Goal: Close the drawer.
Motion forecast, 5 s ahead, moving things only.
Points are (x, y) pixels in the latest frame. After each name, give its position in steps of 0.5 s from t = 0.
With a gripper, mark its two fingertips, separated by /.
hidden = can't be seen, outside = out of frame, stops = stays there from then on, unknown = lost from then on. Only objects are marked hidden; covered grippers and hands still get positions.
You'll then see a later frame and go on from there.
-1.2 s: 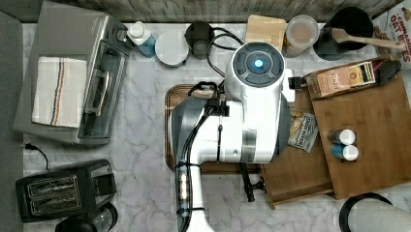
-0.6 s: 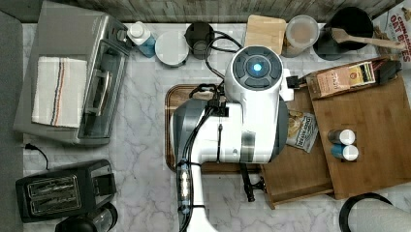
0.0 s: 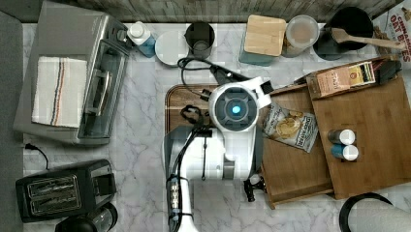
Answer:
wooden drawer with black handle: (293, 144) (293, 144) (293, 144) (293, 144) (296, 143) (307, 140) (331, 134) (344, 130) stops
gray bag of potato chips: (289, 127) (289, 127) (289, 127) (289, 127) (292, 126) (301, 123) (313, 120) hidden hidden hidden hidden
gripper: (226, 103)/(221, 101) (213, 126)/(207, 126) (214, 140)/(209, 141) (221, 154)/(216, 156) (235, 155)/(230, 157) (246, 150)/(241, 152) (272, 142)/(267, 144) (293, 137)/(289, 138) stops

